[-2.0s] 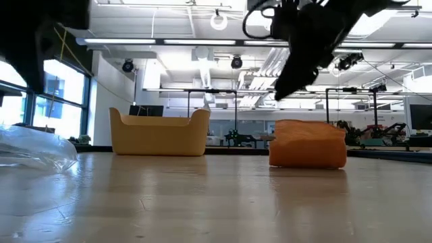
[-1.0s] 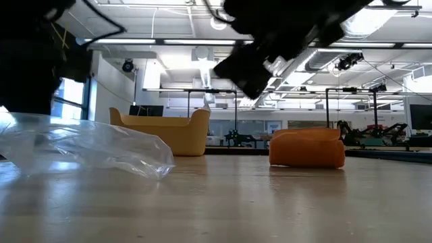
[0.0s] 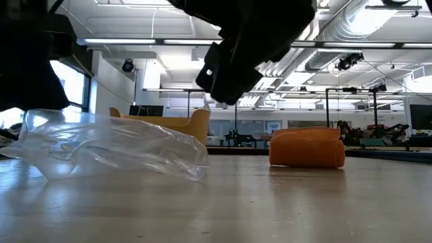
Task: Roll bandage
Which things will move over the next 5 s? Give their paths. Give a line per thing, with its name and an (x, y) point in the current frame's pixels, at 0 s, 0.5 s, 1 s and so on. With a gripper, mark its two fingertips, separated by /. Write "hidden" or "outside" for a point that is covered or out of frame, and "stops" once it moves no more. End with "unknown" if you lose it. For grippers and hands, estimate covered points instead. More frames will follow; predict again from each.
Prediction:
clear plastic zip bag: (108, 144) (82, 146) (70, 151) (72, 151) (78, 151) (86, 151) (83, 150) (82, 141) (130, 103) (140, 82) (128, 85)
robot's left gripper: (59, 118)/(62, 106) (34, 141)/(36, 126) (9, 5)/outside outside outside outside (20, 160)/outside (25, 151)/(24, 152) (127, 60)/(127, 60) (150, 23)/(150, 23) (160, 9)/(160, 6)
robot's right gripper: (241, 64)/(222, 92) (181, 148)/(182, 147) (218, 119)/(218, 119) (239, 142)/(240, 141) (225, 136)/(226, 136) (217, 131)/(218, 130) (217, 130)/(218, 130) (221, 106)/(222, 107) outside (188, 44)/(184, 37) (188, 56)/(188, 56)

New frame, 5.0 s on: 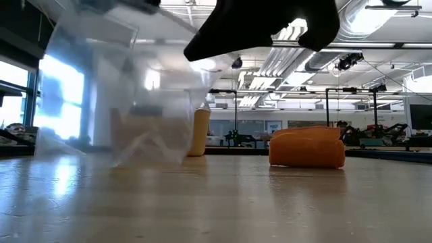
clear plastic zip bag: (128, 85) (148, 96) (153, 94) (144, 92) (148, 99) (168, 67) (172, 71) (174, 86) (175, 94) (175, 98) (173, 100)
robot's left gripper: (160, 9)/(160, 6) (176, 38)/(178, 19) (179, 32)/(183, 18) (169, 62)/(172, 51) (133, 80)/(132, 74) (171, 37)/(171, 37) (161, 31)/(161, 31) (161, 59)/(161, 59) (161, 59)/(161, 59) (161, 63)/(161, 63) (160, 65)/(160, 65)
robot's right gripper: (188, 56)/(188, 56) (188, 62)/(188, 62) (188, 63)/(188, 63) (188, 63)/(188, 63) (187, 61)/(187, 61) (189, 67)/(189, 67) (180, 51)/(181, 50) (258, 44)/(248, 47) (304, 119)/(299, 120) (318, 151)/(311, 149) (320, 168)/(318, 167)

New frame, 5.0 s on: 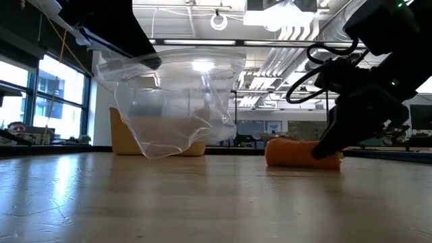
orange rolled bandage: (302, 154) (265, 76) (236, 14) (239, 18) (227, 31) (226, 68) (236, 1) (211, 1) (222, 63) (213, 67) (196, 56)
clear plastic zip bag: (173, 100) (170, 104) (168, 108) (174, 107) (174, 104) (171, 82) (192, 91) (194, 92) (175, 74) (172, 57) (161, 45)
robot's left gripper: (160, 65)/(160, 65) (151, 73)/(151, 73) (160, 73)/(160, 73) (163, 73)/(164, 73) (163, 69)/(163, 69) (174, 52)/(174, 52) (175, 51)/(176, 51) (177, 49)/(177, 49) (179, 40)/(179, 40) (184, 34)/(184, 34) (189, 30)/(189, 30)
robot's right gripper: (320, 168)/(318, 167) (288, 88)/(288, 89) (245, 8)/(245, 11) (254, 12)/(254, 15) (239, 26)/(240, 30) (238, 63)/(239, 66) outside outside (240, 67)/(242, 68) (218, 56)/(220, 58) (196, 44)/(199, 47)

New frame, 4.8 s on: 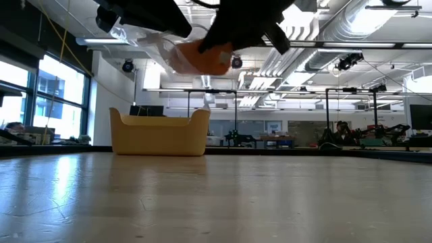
orange rolled bandage: (200, 57) (190, 54) (213, 89) (233, 116) (234, 119) (233, 122) (236, 122) (235, 121) (231, 118) (226, 113) (221, 109)
clear plastic zip bag: (163, 45) (159, 46) (194, 75) (225, 96) (231, 97) (235, 99) (239, 98) (238, 98) (234, 95) (231, 90) (229, 85)
robot's left gripper: (189, 30)/(189, 30) (195, 24)/(195, 24) (182, 49)/(182, 49) (205, 39)/(205, 39) (213, 28)/(214, 28) (207, 2)/outside (150, 3)/outside (169, 22)/(169, 6) (183, 28)/(184, 20) (189, 8)/(189, 8) (194, 4)/(194, 4)
robot's right gripper: (206, 54)/(208, 56) (190, 44)/(201, 53) outside/(218, 19) outside (211, 24)/(213, 34) (232, 52)/(232, 52) (230, 42)/(230, 42) (228, 40)/(228, 40) (225, 36)/(225, 36) (227, 9)/(227, 14) outside

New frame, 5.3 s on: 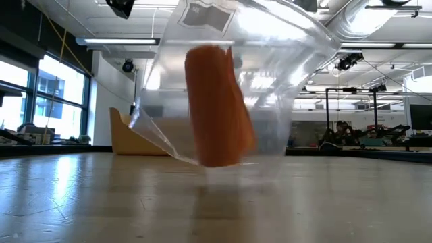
orange rolled bandage: (218, 106) (212, 103) (206, 100) (200, 93) (188, 73) (202, 76) (198, 82) (173, 59) (165, 62) (162, 74) (188, 84)
clear plastic zip bag: (227, 82) (213, 83) (199, 83) (187, 77) (178, 55) (199, 61) (195, 66) (165, 46) (153, 45) (147, 50) (170, 59)
robot's right gripper: outside outside outside (241, 9)/(241, 9) outside outside outside (267, 16)/(267, 17) (269, 20)/(268, 22) outside (234, 20)/(234, 20)

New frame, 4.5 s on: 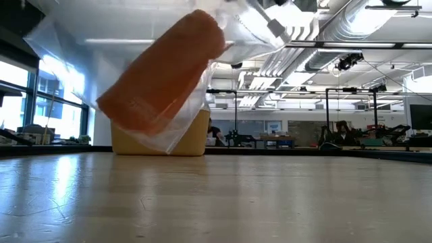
orange rolled bandage: (162, 74) (188, 84) (214, 94) (240, 105) (220, 87) (199, 70) hidden hidden hidden hidden hidden
clear plastic zip bag: (147, 50) (170, 59) (193, 67) (216, 76) (204, 67) (192, 59) (177, 91) (174, 124) (189, 126) stops
yellow plastic bin: (159, 134) (159, 134) (159, 134) (159, 134) (159, 134) (159, 134) (159, 134) (159, 134) (177, 134) stops
robot's left gripper: outside outside outside (231, 18)/outside (241, 20)/(241, 19) (180, 19)/(180, 19) (168, 60)/(168, 60) (194, 106)/(195, 106) (201, 88)/(211, 86) (159, 33)/(161, 27) (119, 42)/(119, 42)
robot's right gripper: outside (234, 20)/(234, 20) (267, 40)/(267, 40) (270, 40)/(270, 40) (282, 38)/(282, 38) outside outside outside outside outside outside

